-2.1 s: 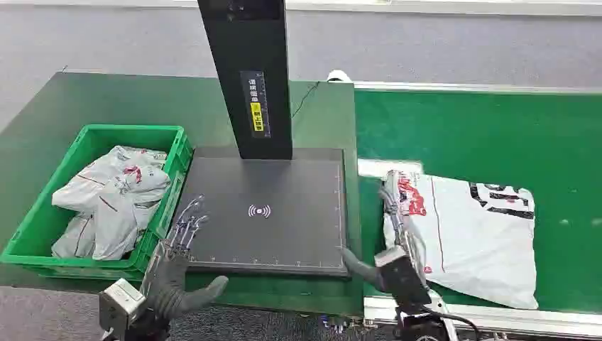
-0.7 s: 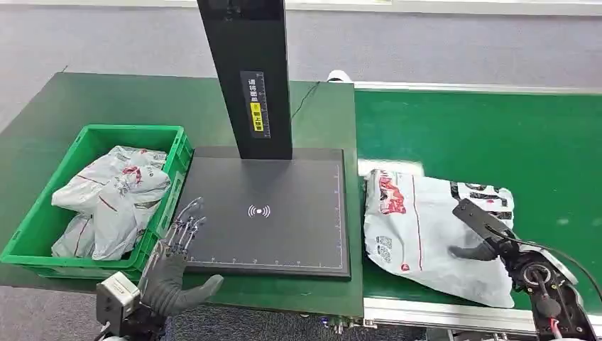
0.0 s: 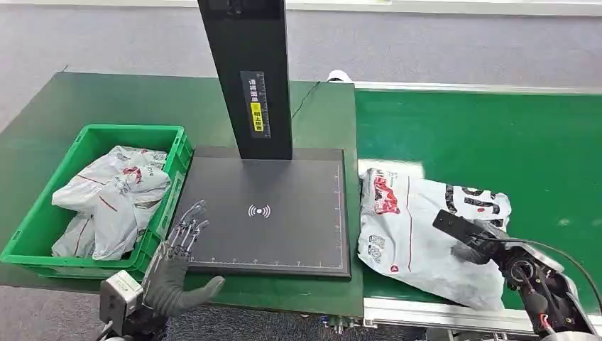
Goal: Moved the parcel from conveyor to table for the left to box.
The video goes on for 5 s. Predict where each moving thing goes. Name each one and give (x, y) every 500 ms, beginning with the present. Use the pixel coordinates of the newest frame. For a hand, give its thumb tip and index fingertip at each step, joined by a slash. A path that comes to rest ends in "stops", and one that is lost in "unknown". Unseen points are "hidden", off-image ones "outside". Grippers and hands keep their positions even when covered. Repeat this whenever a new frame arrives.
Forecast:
white plastic mailer parcel: (435, 235) (436, 238) (436, 238) (436, 238) (436, 238) (437, 240) (437, 244) (433, 242) (411, 194) (362, 176) (291, 207)
right robot hand: (452, 251)/(458, 224) (453, 249)/(460, 223) (448, 241)/(460, 204) (434, 233)/(444, 179) (408, 253)/(405, 203) (408, 262)/(401, 217) (410, 254)/(402, 225) (410, 238)/(407, 210) (412, 201)/(426, 176) (371, 177)/(389, 152) (281, 182)/(282, 143)

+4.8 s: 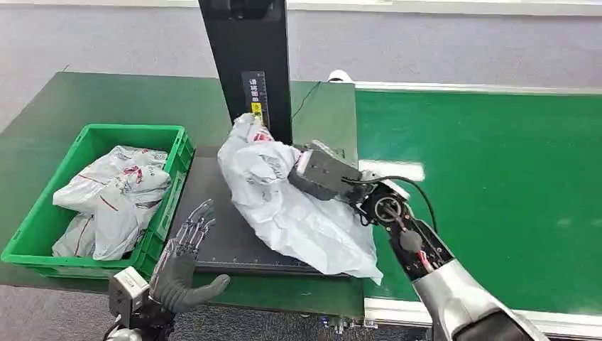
white plastic mailer parcel: (293, 203) (286, 216) (277, 223) (276, 224) (277, 224) (277, 224) (277, 222) (274, 216) (270, 210) (190, 168) (102, 159)
left robot hand: (227, 278)/(214, 220) (224, 278)/(208, 221) (188, 259)/(154, 205) (169, 245)/(121, 192) (236, 246)/(212, 177) (273, 247)/(283, 186) (277, 232)/(294, 187) (273, 219)/(284, 187) (268, 207)/(272, 187) (169, 175)/(160, 160) outside
right robot hand: (287, 179)/(291, 149) (268, 188)/(266, 132) (317, 211)/(336, 133) (357, 245)/(389, 158) (366, 246)/(402, 159) (365, 244)/(400, 161) (362, 239)/(395, 157) (363, 234)/(397, 154) (366, 230)/(402, 152) (369, 235)/(406, 159) (370, 241)/(406, 167)

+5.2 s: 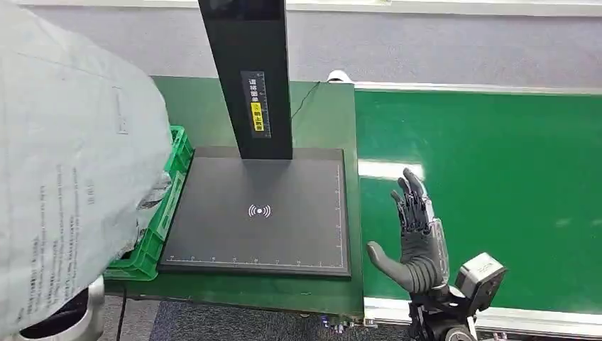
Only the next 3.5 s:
white plastic mailer parcel: (64, 165) (24, 165) (17, 146) (118, 149) (130, 162) (123, 159) (120, 156) (119, 154)
left robot hand: outside outside (19, 155)/(5, 132) (101, 134)/(83, 121) (128, 151)/(79, 98) (59, 170)/(14, 138) (50, 224)/(37, 196) (113, 258)/(92, 207)
right robot hand: (370, 244)/(405, 170) (367, 243)/(402, 169) (365, 238)/(401, 165) (365, 237)/(401, 164) (366, 241)/(401, 168) (368, 250)/(404, 178) (368, 256)/(403, 183) (368, 257)/(403, 186)

